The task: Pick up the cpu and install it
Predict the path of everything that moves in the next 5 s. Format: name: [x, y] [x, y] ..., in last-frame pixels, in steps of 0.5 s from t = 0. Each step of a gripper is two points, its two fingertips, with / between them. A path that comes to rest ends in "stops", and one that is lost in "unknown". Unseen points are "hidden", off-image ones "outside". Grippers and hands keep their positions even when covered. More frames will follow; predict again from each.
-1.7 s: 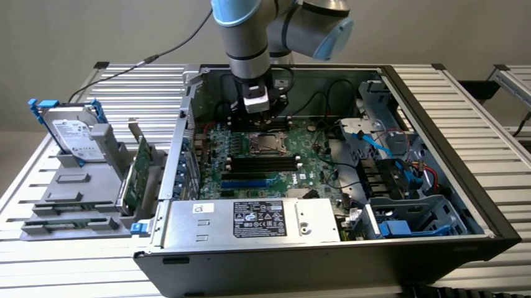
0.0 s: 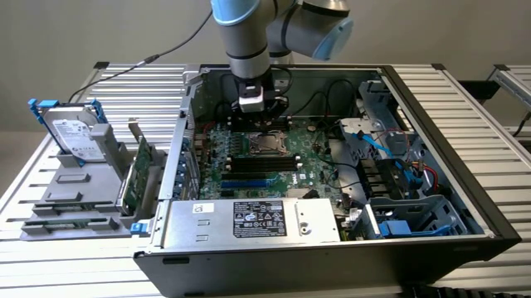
gripper: [265, 131]/[265, 131] [265, 131]/[265, 131] [265, 131]/[265, 131] [264, 131]/[264, 131] [263, 129]/[263, 129] [261, 128]/[262, 128] [260, 126]/[261, 126] [259, 125]/[259, 125] [257, 125]/[257, 125] stops

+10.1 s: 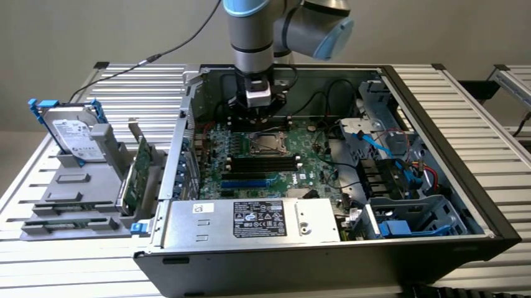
gripper: [259, 129]/[259, 129] [261, 129]/[261, 129] [262, 129]/[262, 129] [263, 130]/[263, 129] [264, 130]/[264, 130] [264, 130]/[265, 130] [265, 130]/[265, 130] [267, 130]/[267, 130] [268, 130]/[268, 130] stops

